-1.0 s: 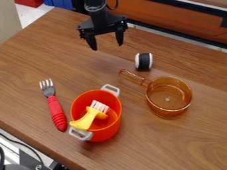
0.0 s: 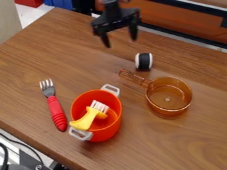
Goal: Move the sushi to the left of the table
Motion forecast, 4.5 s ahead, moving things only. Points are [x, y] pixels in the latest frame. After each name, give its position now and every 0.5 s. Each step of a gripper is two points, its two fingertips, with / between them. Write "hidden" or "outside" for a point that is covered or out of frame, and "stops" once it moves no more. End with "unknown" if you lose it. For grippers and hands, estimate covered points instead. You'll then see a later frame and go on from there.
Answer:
black and white sushi roll: [144, 61] [145, 61] [145, 61] [138, 55] [128, 45] [119, 36] [79, 42] [67, 57] [68, 59] [68, 59]
black robot gripper: [108, 48]/[134, 40] [129, 54]/[155, 48] [132, 61]/[157, 57] [125, 57]/[147, 54] [117, 48]/[136, 43] [109, 38]/[125, 33] [71, 44]/[86, 38] [57, 59]/[74, 55] [53, 63]/[77, 58] [51, 61]/[76, 56]

